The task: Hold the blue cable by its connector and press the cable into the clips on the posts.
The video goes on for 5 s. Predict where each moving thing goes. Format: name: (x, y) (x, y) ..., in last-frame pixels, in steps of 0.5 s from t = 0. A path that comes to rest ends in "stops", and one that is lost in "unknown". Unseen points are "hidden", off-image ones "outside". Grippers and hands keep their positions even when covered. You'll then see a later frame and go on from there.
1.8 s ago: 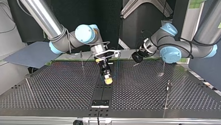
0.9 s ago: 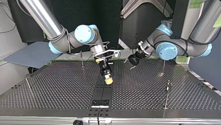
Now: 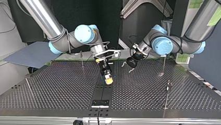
blue cable: (117, 63) (117, 63) (118, 63) (118, 62) (119, 62) (120, 63) (122, 68) (123, 69) (126, 70) (131, 71) (136, 69)
robot's left gripper: (127, 69) (124, 66) (122, 65) (121, 65) (119, 65) (121, 66) (125, 71) (123, 72) (130, 75) (136, 74) (144, 72)
robot's right gripper: (110, 80) (109, 80) (110, 80) (111, 80) (111, 79) (111, 79) (111, 79) (112, 79) (111, 79) (112, 79) (114, 77)

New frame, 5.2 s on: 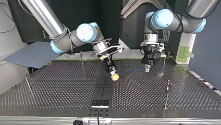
blue cable: (139, 68) (144, 64) (149, 62) (152, 62) (155, 64) (158, 69) (161, 72) (162, 74) (162, 76) (161, 77) (161, 78)
robot's left gripper: (148, 71) (154, 66) (163, 64) (175, 63) (172, 69) (176, 75) (181, 81) (182, 87) (181, 87) (181, 89) (182, 92)
robot's right gripper: (116, 76) (119, 75) (120, 74) (121, 74) (123, 77) (125, 78) (125, 79) (126, 80) (124, 81) (122, 82) (118, 84)

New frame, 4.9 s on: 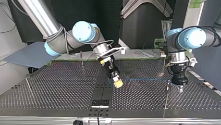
blue cable: (161, 78) (160, 80) (159, 82) (159, 84) (158, 84) (158, 84) (158, 84) (158, 82) (158, 82) (157, 81) (155, 81)
robot's left gripper: (181, 91) (182, 95) (184, 98) (185, 98) (184, 98) (183, 100) (184, 101) (191, 100) (187, 90) (183, 83) (169, 75)
robot's right gripper: (119, 83) (114, 85) (109, 87) (107, 90) (106, 93) (104, 94) (105, 94) (107, 93) stops

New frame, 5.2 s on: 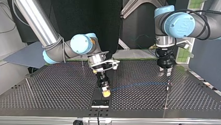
robot's left gripper: (165, 72) (168, 69) (169, 73) (175, 76) (173, 80) (172, 79) (172, 79) (169, 79) (162, 78) (158, 83) (158, 87)

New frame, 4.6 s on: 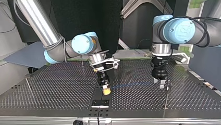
blue cable: (155, 81) (155, 81) (155, 81) (155, 80) (156, 81) (156, 81) (156, 83) (159, 81) (159, 83) (157, 82) (155, 80)
robot's left gripper: (159, 84) (158, 88) (158, 87) (156, 87) (155, 89) (151, 88) (151, 90) (143, 86) (136, 81) (131, 77) (127, 72)
robot's right gripper: (108, 90) (108, 90) (108, 90) (109, 89) (109, 89) (109, 89) (108, 89) (106, 82) (104, 75) (102, 69) (99, 64)

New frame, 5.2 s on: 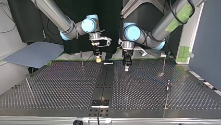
blue cable: (154, 79) (153, 79) (153, 78) (152, 78) (151, 78) (151, 77) (150, 77) (149, 77) (148, 77) (147, 77) (146, 77)
robot's left gripper: (127, 70) (122, 65) (116, 59) (110, 53) (107, 52) (104, 51) (102, 48) (100, 48) (94, 48) (91, 49) (90, 50)
robot's right gripper: (99, 59) (95, 50) (92, 46) (89, 47) (85, 47) (81, 46) (78, 44) (77, 45) (72, 47) (68, 48) (68, 48)

